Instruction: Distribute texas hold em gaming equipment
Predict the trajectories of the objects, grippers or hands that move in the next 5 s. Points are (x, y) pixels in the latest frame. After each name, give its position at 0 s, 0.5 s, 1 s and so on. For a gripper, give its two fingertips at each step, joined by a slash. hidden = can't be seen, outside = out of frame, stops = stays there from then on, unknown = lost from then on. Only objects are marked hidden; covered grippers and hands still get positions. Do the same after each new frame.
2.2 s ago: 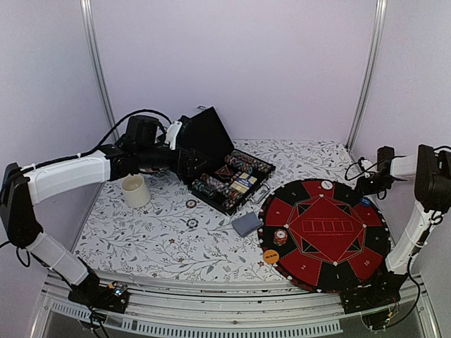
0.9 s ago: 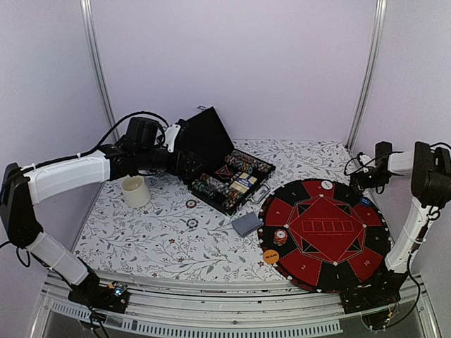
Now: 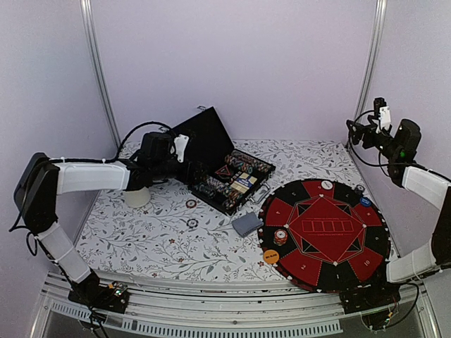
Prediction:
dark poker chip stack: (202, 188) hidden hidden hidden hidden hidden hidden (211, 177) (216, 171) (219, 165) (218, 162)
robot's left gripper: (188, 161)/(209, 170) (197, 166)/(214, 174) (197, 175)/(213, 184) (202, 180)/(215, 189) (200, 173)/(213, 182) (202, 187)/(214, 196) (204, 191)/(210, 195) (207, 184)/(212, 187) (218, 171)/(222, 171) (222, 168)/(224, 167) (222, 167)/(225, 166)
robot's right gripper: (348, 122)/(368, 117) (341, 131)/(360, 130) (330, 131)/(348, 128) (326, 133)/(344, 127) (325, 135)/(343, 129) (325, 134)/(343, 128) (326, 133)/(344, 127) (309, 130)/(327, 119) (235, 185)/(238, 151) (220, 176)/(220, 155) (220, 173)/(220, 160)

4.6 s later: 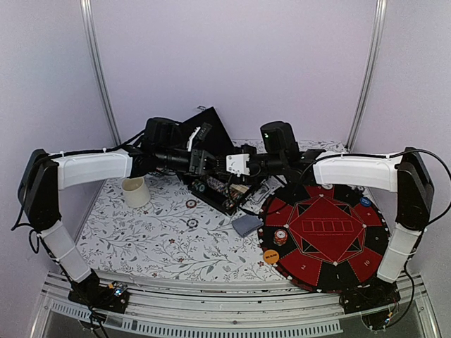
dark poker chip stack: (219, 164) (218, 161) (273, 206) (284, 239) (289, 246) stops
robot's left gripper: (222, 168)/(225, 167) (217, 167)/(227, 165) (202, 157)/(216, 158) (201, 159)/(216, 161) (200, 160)/(215, 162) (198, 160)/(214, 162) (224, 167)/(241, 186) (243, 202)/(253, 224) (244, 209)/(252, 230) (247, 201)/(257, 223) (242, 210)/(252, 233)
robot's right gripper: (219, 177)/(219, 159) (224, 175)/(225, 162) (273, 219)/(277, 210) (285, 248)/(293, 243) (284, 251)/(293, 247) (278, 252)/(295, 245) (284, 228)/(311, 220) (292, 183)/(314, 182) (288, 189)/(309, 184) stops

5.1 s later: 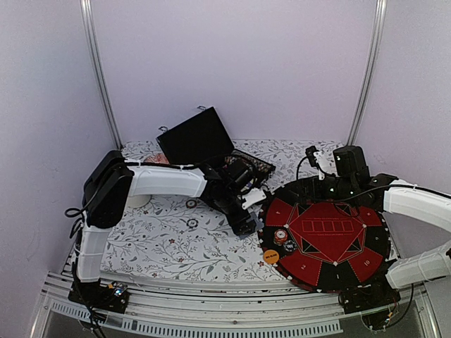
blue-backed card deck: (249, 225) (248, 225) (247, 225) (247, 225) (249, 224) (252, 222) (250, 222) (248, 212) (246, 202) (246, 199) (245, 196)
blue-backed playing card: (249, 225) (248, 224) (247, 224) (247, 224) (249, 223) (252, 221) (250, 220) (248, 210) (246, 200) (246, 198) (245, 195)
robot's left gripper: (242, 210)/(252, 233) (244, 204)/(255, 226) (244, 204)/(256, 227) (241, 209)/(253, 232) (242, 213)/(253, 235) (243, 219)/(250, 235) (243, 220)/(248, 233) (240, 206)/(244, 220) (238, 200)/(243, 214) (238, 196)/(242, 209) (234, 188)/(243, 212)
robot's right gripper: (287, 190)/(307, 185) (286, 190)/(307, 185) (287, 190)/(307, 185) (287, 192)/(308, 186) (287, 193)/(308, 187) (288, 192)/(308, 186) (292, 190)/(310, 190) (278, 188)/(289, 191) (254, 189)/(259, 194) (247, 194)/(250, 198) (246, 196)/(246, 197)

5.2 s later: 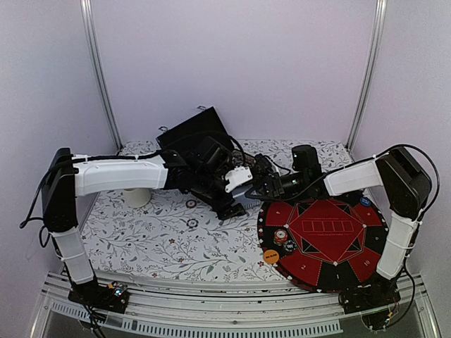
robot's left gripper: (234, 186)/(243, 213) (239, 189)/(244, 211) (240, 192)/(244, 209) (238, 191)/(242, 207) (238, 192)/(242, 206) (239, 190)/(243, 204) (238, 190)/(242, 203) (239, 190)/(243, 203) (238, 190)/(242, 203) stops
robot's right gripper: (246, 196)/(246, 197) (246, 196)/(246, 197) (247, 195)/(247, 197) (248, 196)/(250, 197) (250, 195)/(253, 196) (251, 192)/(255, 192) (249, 189)/(253, 190) (245, 190)/(248, 192) (248, 190)/(253, 190) (252, 188)/(256, 188) (257, 187)/(257, 187)

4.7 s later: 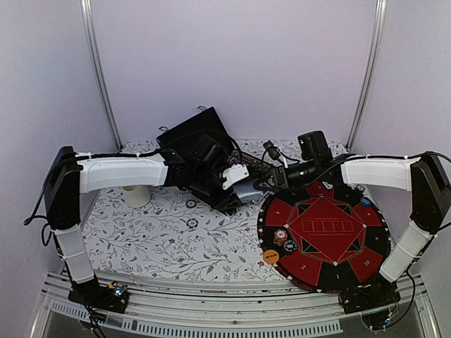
blue-backed card deck: (244, 192) (243, 192) (242, 192) (241, 192) (239, 190) (235, 180) (234, 183) stops
blue-backed playing card: (248, 190) (251, 187) (258, 181) (298, 157) (308, 166) (300, 177) (269, 209) (249, 230) stops
blue-backed playing card: hidden hidden (242, 192) (241, 191) (239, 189) (235, 178) (234, 181) stops
robot's left gripper: (236, 192)/(240, 205) (235, 192)/(239, 205) (234, 192)/(239, 205) (233, 193)/(238, 206) (231, 191)/(235, 204) (226, 182)/(231, 195) (224, 185)/(229, 199) stops
robot's right gripper: (255, 187)/(257, 186) (259, 188)/(259, 188) (268, 177)/(268, 177) (308, 155)/(308, 155) (317, 163)/(318, 163) (310, 170)/(310, 170) (263, 214)/(263, 214) (256, 224)/(257, 224) (255, 200)/(267, 195) (240, 175)/(247, 165) (230, 185)/(238, 176)

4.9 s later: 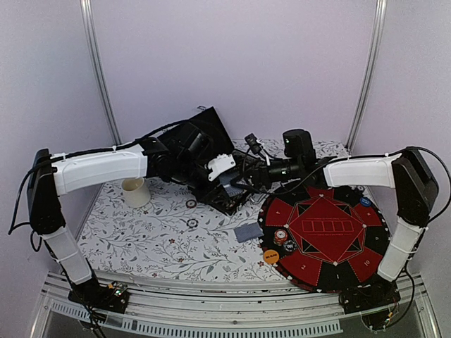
blue-backed playing card: (232, 183) (233, 183) (235, 183) (235, 183) (236, 182) (244, 176) (264, 167) (326, 161) (355, 197) (365, 222) (362, 218)
robot's right gripper: (231, 184)/(238, 175) (231, 182)/(238, 175) (237, 183)/(242, 178) (240, 179)/(244, 176) (245, 176)/(248, 174) (250, 176)/(251, 176) (273, 159)/(273, 159) (337, 150)/(337, 150) (365, 196)/(365, 196) (372, 219)/(372, 219) (371, 209)/(371, 209)

